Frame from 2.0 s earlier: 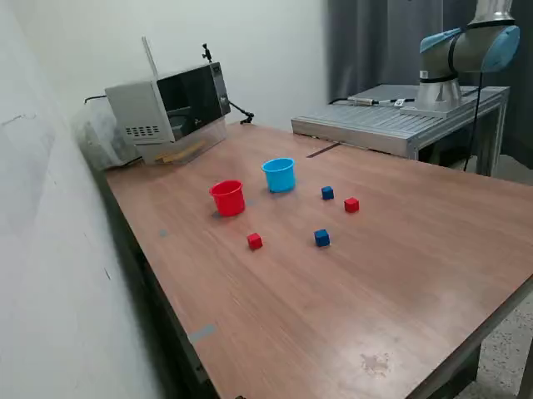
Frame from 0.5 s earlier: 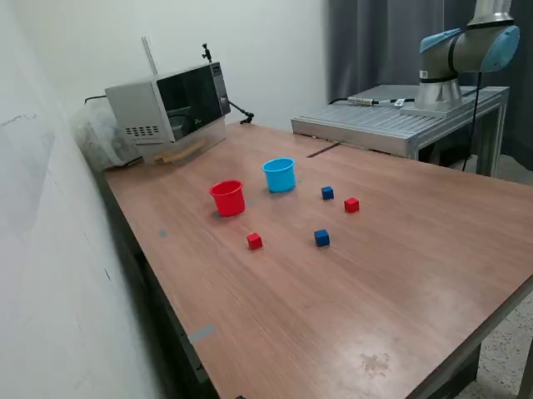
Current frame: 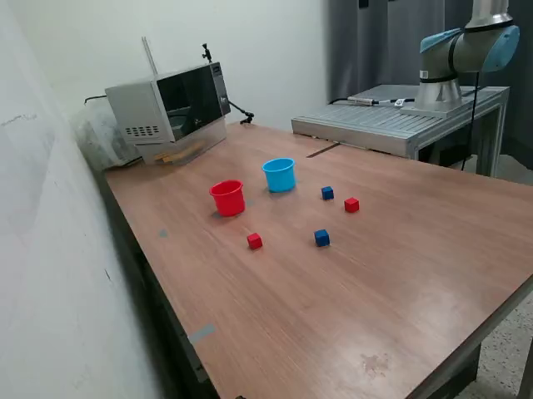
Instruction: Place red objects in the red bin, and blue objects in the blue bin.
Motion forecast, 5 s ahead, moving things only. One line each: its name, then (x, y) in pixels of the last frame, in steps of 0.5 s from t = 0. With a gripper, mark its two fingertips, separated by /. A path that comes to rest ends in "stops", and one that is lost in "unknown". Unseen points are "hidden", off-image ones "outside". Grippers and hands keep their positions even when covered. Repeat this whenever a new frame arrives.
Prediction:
blue cube: (327, 193) (327, 193) (327, 193) (327, 193) (327, 193) (327, 193) (327, 192) (320, 183) (298, 158) (283, 156) hidden
gripper: (365, 8)/(393, 1) (346, 124)/(365, 132) (326, 162)/(337, 174) (321, 169)/(330, 182) (321, 174)/(330, 187) (324, 178)/(334, 191) (331, 192)/(331, 192) (324, 180)/(324, 180) (297, 155)/(297, 155) (282, 154)/(282, 154) (279, 148)/(282, 154)

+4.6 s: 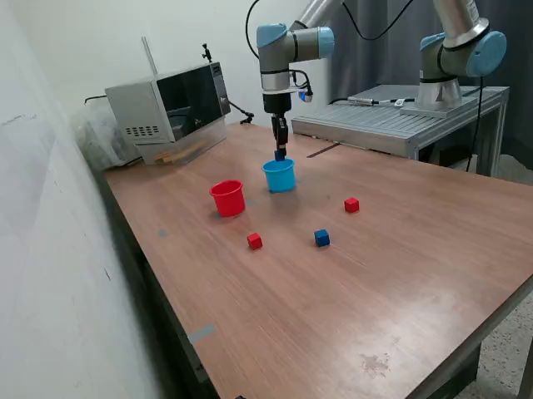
blue cube: (321, 238) (321, 238) (321, 238) (321, 238) (321, 238) (321, 238) (322, 237) (322, 226) (308, 197) (273, 162) hidden
gripper: (282, 154)/(282, 154) (278, 144)/(283, 153) (319, 136)/(339, 143) (341, 147)/(364, 155) (328, 198)/(344, 215) (314, 217)/(326, 238) (313, 230)/(317, 238) (326, 234)/(326, 234) (309, 189)/(309, 189) (272, 165)/(272, 165) (271, 160)/(271, 160)

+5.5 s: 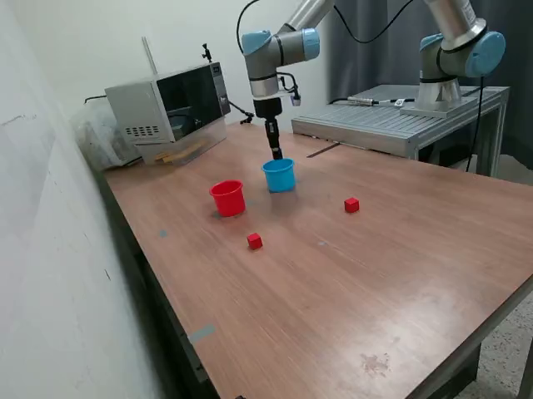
red cube: (351, 204) (351, 204) (351, 204) (351, 204) (351, 204) (351, 204) (351, 204) (351, 204) (351, 204) (336, 182) (317, 154)
gripper: (277, 156)/(277, 156) (280, 147)/(282, 158) (311, 135)/(328, 143) (348, 122)/(372, 127) (358, 157)/(385, 165) (352, 180)/(378, 191) (349, 190)/(373, 201) (339, 190)/(361, 202) (349, 202)/(349, 202) (352, 201)/(352, 201) (329, 155)/(329, 155)

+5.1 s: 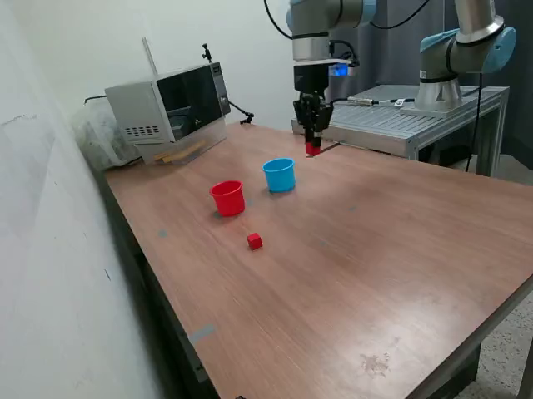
red cube: (313, 148) (255, 151) (232, 167) (228, 175) (227, 179) hidden hidden hidden hidden hidden hidden
gripper: (315, 147)/(315, 147) (250, 147)/(250, 147) (231, 165)/(231, 165) (225, 172)/(225, 172) (225, 173)/(225, 173) (225, 160)/(228, 172) (239, 115)/(247, 123) (258, 104)/(275, 107) (256, 168)/(271, 177) (262, 212)/(276, 226) (257, 226)/(271, 241)

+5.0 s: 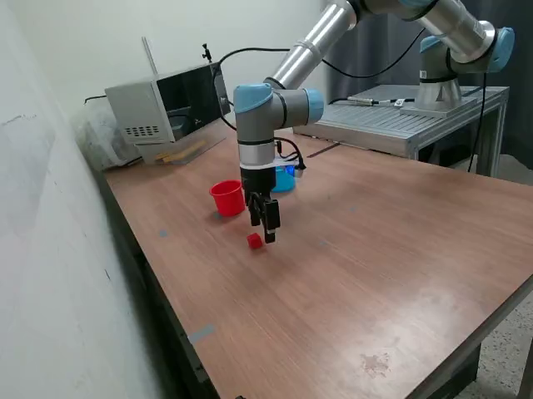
red cube: (254, 241) (248, 225) (242, 210) (230, 187) (217, 164) (224, 181) (227, 185) hidden hidden hidden hidden
gripper: (257, 226)/(271, 241) (252, 230)/(265, 247) (254, 239)/(254, 239) (233, 180)/(233, 180) (218, 166)/(218, 166) (226, 185)/(226, 185) (226, 187)/(226, 187) (255, 119)/(267, 127) (336, 19)/(360, 17) (370, 12)/(397, 9) (386, 14)/(414, 11)

